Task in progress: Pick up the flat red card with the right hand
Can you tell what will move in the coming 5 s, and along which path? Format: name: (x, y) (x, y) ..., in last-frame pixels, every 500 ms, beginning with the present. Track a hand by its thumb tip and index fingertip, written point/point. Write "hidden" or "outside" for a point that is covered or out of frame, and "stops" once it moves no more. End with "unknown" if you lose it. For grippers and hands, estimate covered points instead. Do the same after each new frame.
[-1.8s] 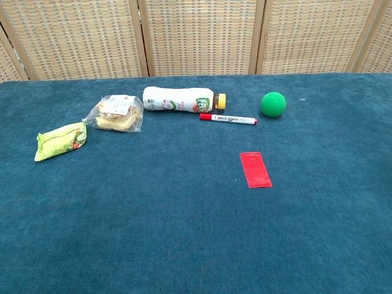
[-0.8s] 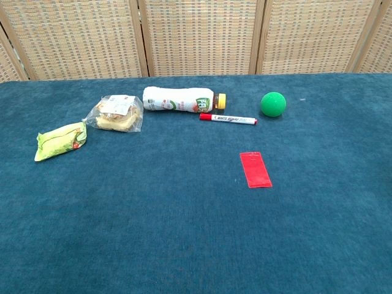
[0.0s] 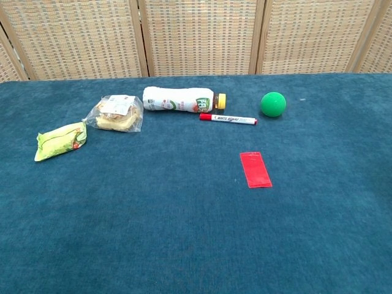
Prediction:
right robot hand: outside (309, 137)/(292, 51) (278, 152)/(265, 77) (250, 171)/(239, 108) (248, 182)/(235, 125) (251, 189)/(237, 133) (255, 189)/(243, 136) (258, 171)/(244, 125) (261, 160)/(246, 112) (263, 173)/(248, 113) (259, 186)/(244, 125)

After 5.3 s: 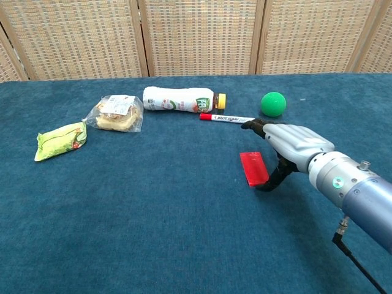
flat red card: (255, 169) (255, 168) (254, 167) (255, 168) (255, 169) (255, 167) (255, 167) (255, 167) (254, 166) (253, 164) (248, 155)
right robot hand: (257, 187)/(241, 127) (257, 185)/(243, 131) (256, 181)/(243, 135) (259, 183)/(258, 169) (258, 186)/(258, 172) (257, 183)/(257, 174) (257, 182)/(258, 177) (257, 182)/(259, 177) (255, 178)/(257, 175) (251, 170)/(253, 166) (242, 152)/(243, 147)

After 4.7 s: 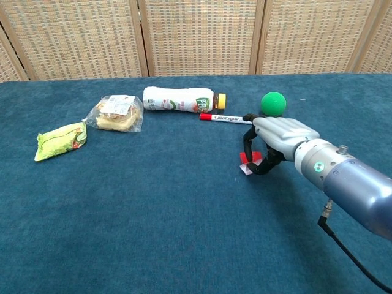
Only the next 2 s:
flat red card: (252, 163) (246, 150) (249, 113) (285, 131) (313, 146)
right robot hand: (249, 165)/(250, 160) (237, 143)/(238, 138) (244, 101)/(246, 97) (292, 114)/(294, 109) (330, 124)/(333, 118)

